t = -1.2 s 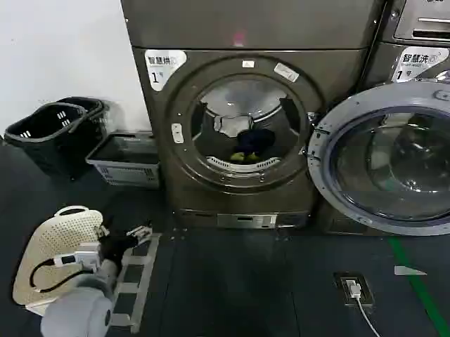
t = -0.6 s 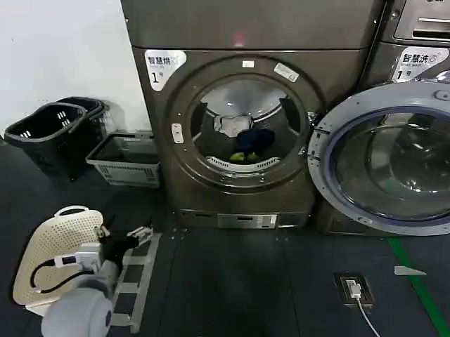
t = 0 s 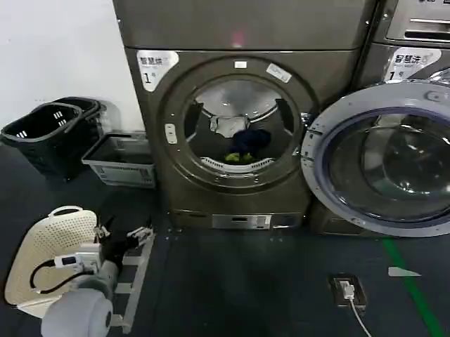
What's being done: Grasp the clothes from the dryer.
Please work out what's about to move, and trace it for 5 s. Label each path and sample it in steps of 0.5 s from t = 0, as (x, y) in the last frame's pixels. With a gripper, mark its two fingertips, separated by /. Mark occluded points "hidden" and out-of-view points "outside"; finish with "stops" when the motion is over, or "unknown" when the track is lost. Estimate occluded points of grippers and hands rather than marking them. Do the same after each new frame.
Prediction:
yellow and dark garment: (239, 157) (224, 157) (216, 157) (208, 157) (201, 157) (201, 159) (199, 166) (198, 173) (200, 182) (195, 191) (193, 204)
robot's left gripper: (115, 213)/(144, 213) (116, 213)/(145, 212) (120, 211)/(148, 211) (119, 210)/(147, 210) (122, 208)/(150, 208) (123, 207)/(151, 208) (122, 207)/(151, 208) (125, 206)/(154, 207) (131, 208)/(158, 209) (132, 210)/(160, 211) (134, 212)/(161, 212)

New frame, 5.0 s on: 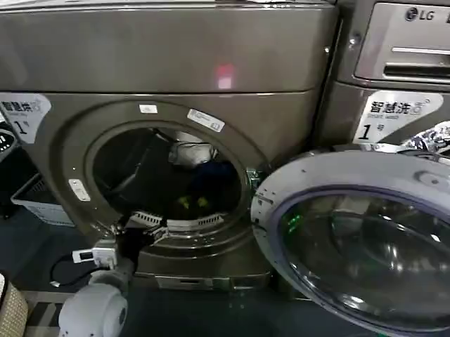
yellow and dark garment: (193, 204) (191, 217) (189, 227) (187, 232) (186, 231) (186, 231) (188, 230) (192, 228) (196, 225) (191, 217) (173, 199)
robot's left gripper: (134, 212)/(161, 212) (136, 213)/(163, 213) (149, 207)/(172, 217) (161, 200)/(171, 221) (175, 191)/(173, 213) (187, 202)/(183, 224) (187, 217)/(183, 239) (183, 232)/(183, 232) (184, 232)/(184, 232) (198, 197)/(198, 197) (165, 156)/(165, 156)

